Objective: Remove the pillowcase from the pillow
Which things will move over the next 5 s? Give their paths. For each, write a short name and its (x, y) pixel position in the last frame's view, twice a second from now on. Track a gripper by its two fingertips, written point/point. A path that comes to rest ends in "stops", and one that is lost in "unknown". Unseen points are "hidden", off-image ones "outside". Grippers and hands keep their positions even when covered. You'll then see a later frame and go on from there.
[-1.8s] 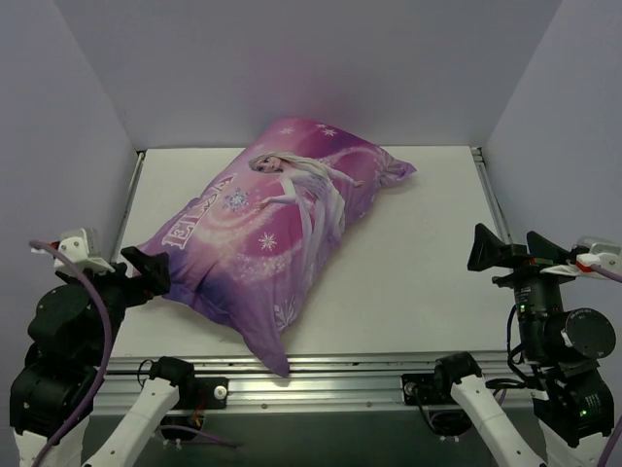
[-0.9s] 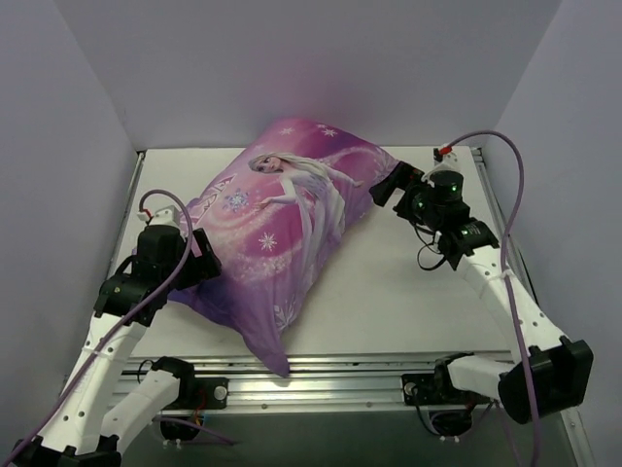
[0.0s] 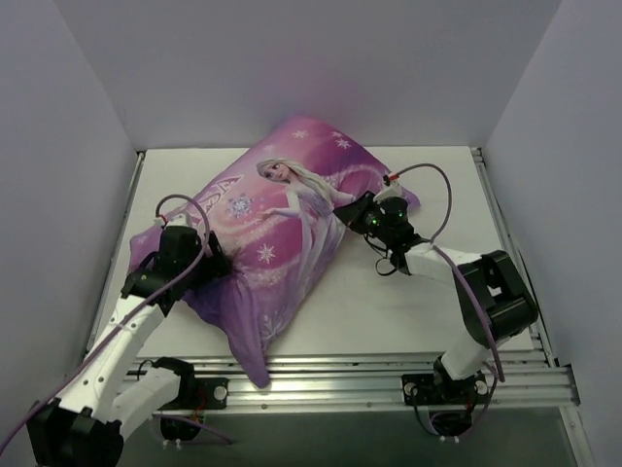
purple and pink pillowcase: (270, 231) (309, 234) (330, 237) (313, 248) (292, 265) (292, 263) (324, 234) (332, 244) (302, 267) (289, 272) (289, 271)
robot's left gripper: (199, 277)/(229, 264) (198, 205)/(228, 192) (195, 230)/(224, 215) (213, 255)/(239, 240) (215, 256)/(241, 242) (231, 266)/(254, 251) (265, 254)/(289, 241) (269, 253)/(294, 240) (206, 281)/(232, 266) (217, 191)/(247, 180) (240, 151)/(267, 146)
robot's right gripper: (334, 211)/(336, 212) (306, 276)/(324, 273) (338, 215)/(377, 211) (297, 269)/(328, 254) (332, 222)/(370, 218) (323, 228)/(347, 230) (330, 199)/(333, 199) (291, 221)/(301, 212) (288, 228)/(317, 209) (317, 280)/(350, 266) (318, 311)/(353, 300)

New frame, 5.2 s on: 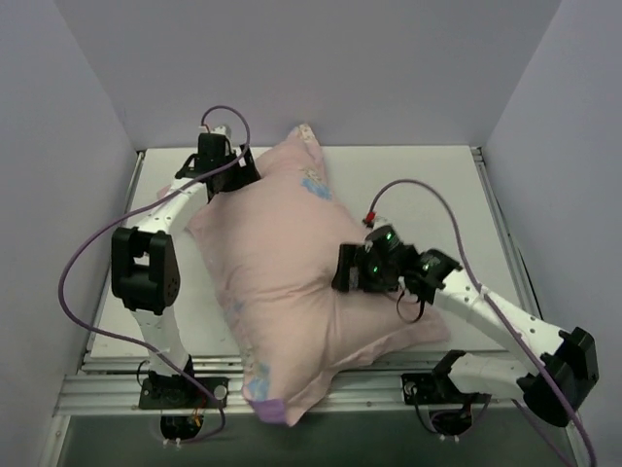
purple and pink pillowcase: (290, 270) (328, 275) (330, 275) (317, 283) (311, 287) (305, 283) (272, 256) (262, 238) stops
robot's left gripper: (235, 188)/(261, 180) (218, 258)/(248, 251) (242, 200)/(272, 198) (234, 260)/(261, 254) (230, 270)/(257, 264) (249, 265)/(273, 254) (231, 276)/(253, 261) (245, 233)/(275, 234) (305, 236)/(334, 255) (318, 224)/(348, 243) (321, 226)/(350, 245)
robot's right gripper: (334, 284)/(367, 285) (365, 185)/(397, 195) (385, 236)/(421, 247) (346, 209)/(376, 218) (286, 186)/(318, 186) (328, 238)/(360, 236) (269, 209)/(295, 201) (295, 189)/(329, 181) (365, 217)/(400, 224) (357, 246)/(386, 254) (361, 257)/(386, 269)

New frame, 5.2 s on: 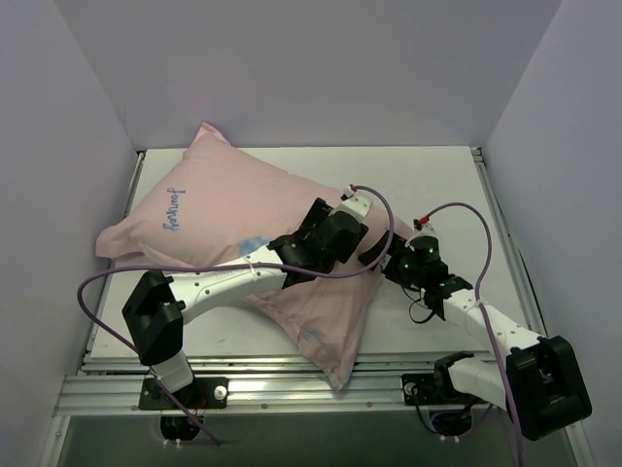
purple and pink pillowcase: (262, 238) (262, 238) (261, 238) (258, 238) (254, 239) (253, 241) (254, 242) (255, 242) (253, 242) (246, 243) (243, 243)
robot's left gripper: (315, 221)/(342, 237) (307, 214)/(321, 222) (304, 221)/(309, 223) (300, 223)/(303, 224) (282, 226)/(284, 226) (279, 227)/(280, 227) (284, 232)/(285, 232) (285, 238)/(286, 238) (280, 236)/(299, 240) (328, 231)/(356, 240) (311, 244)/(346, 245)
robot's right gripper: (360, 258)/(384, 269) (357, 260)/(381, 272) (356, 253)/(383, 261) (319, 230)/(348, 235) (357, 254)/(359, 254) (385, 263)/(387, 264) (348, 221)/(377, 231) (377, 260)/(394, 270) (360, 254)/(364, 256) (344, 257)/(348, 258) (343, 259)/(348, 260)

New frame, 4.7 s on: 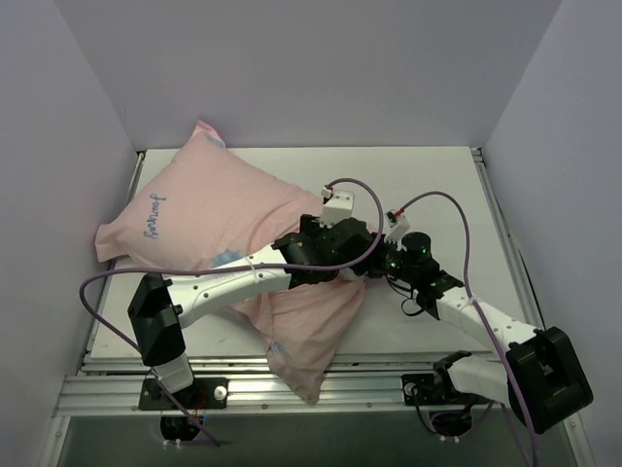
robot's left gripper: (315, 243)/(350, 248) (309, 248)/(339, 247) (313, 246)/(313, 246) (301, 246)/(301, 246) (290, 244)/(290, 244) (318, 222)/(318, 222) (338, 207)/(338, 207) (336, 204)/(336, 204) (316, 174)/(316, 174) (318, 188)/(328, 189) (346, 217)/(367, 245)
robot's right gripper: (342, 259)/(347, 259) (343, 261)/(348, 261) (346, 257)/(352, 257) (362, 253)/(363, 254) (376, 247)/(378, 248) (381, 236)/(389, 240) (346, 255)/(367, 262) (347, 270)/(350, 271) (381, 275)/(383, 276) (378, 280)/(381, 281) (374, 284)/(377, 285)

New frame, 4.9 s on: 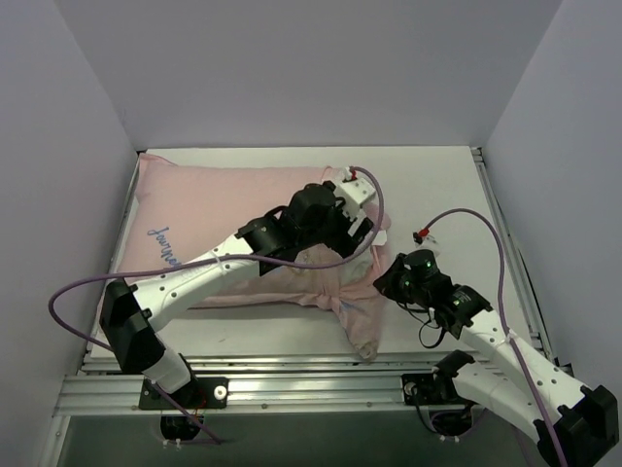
purple and pink pillowcase: (246, 241) (246, 241) (245, 242) (245, 242) (245, 242) (245, 238) (245, 234) (246, 238) (249, 252) (251, 265) (261, 242)
white pillow: (252, 237) (252, 237) (252, 238) (252, 238) (252, 238) (251, 233) (251, 228) (252, 233) (256, 248) (259, 262) (271, 240)
robot's left gripper: (339, 214)/(363, 238) (351, 227)/(365, 257) (353, 247)/(354, 247) (352, 246)/(352, 246) (350, 248)/(350, 248) (343, 234)/(343, 234) (333, 208)/(333, 208) (329, 176)/(329, 176) (347, 211)/(347, 211) (286, 235)/(318, 240) (225, 254)/(255, 242)
robot's right gripper: (374, 282)/(377, 283) (374, 284)/(376, 285) (372, 283)/(374, 284) (367, 280)/(375, 284) (356, 267)/(371, 275) (365, 275)/(367, 276) (371, 268)/(373, 269) (377, 272)/(379, 273) (368, 282)/(372, 284) (377, 251)/(405, 257) (338, 278)/(365, 277)

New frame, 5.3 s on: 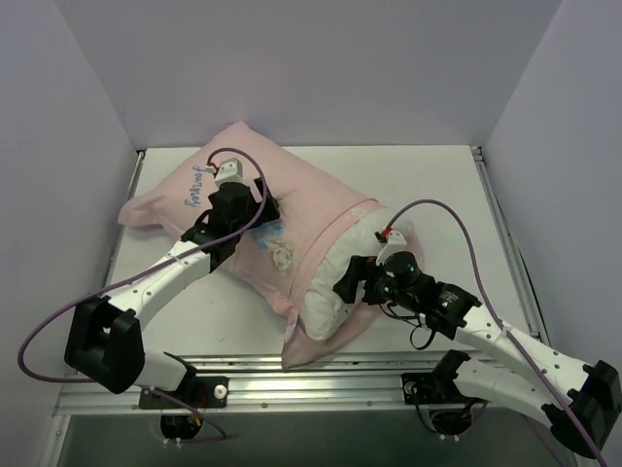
purple and pink pillowcase: (267, 229) (279, 226) (279, 226) (278, 223) (274, 217) (269, 209) (259, 204) (259, 210) (294, 216) (344, 219) (403, 236)
white pillow: (278, 228) (288, 226) (288, 226) (286, 221) (284, 212) (282, 203) (285, 207) (288, 232) (302, 246) (324, 248) (377, 236)
robot's left gripper: (247, 213)/(276, 204) (235, 214)/(265, 209) (238, 291)/(264, 286) (249, 291)/(273, 288) (277, 301)/(302, 306) (297, 288)/(297, 288) (262, 261)/(262, 261) (233, 287)/(256, 274) (229, 286)/(257, 271) (247, 254)/(278, 249) (249, 195)/(280, 189)
robot's right gripper: (334, 288)/(362, 285) (318, 288)/(354, 279) (308, 324)/(347, 311) (325, 301)/(331, 300) (319, 274)/(324, 273) (314, 270)/(318, 269) (318, 245)/(322, 243) (313, 286)/(330, 270) (343, 228)/(379, 220) (305, 304)/(331, 289) (300, 264)/(327, 256)

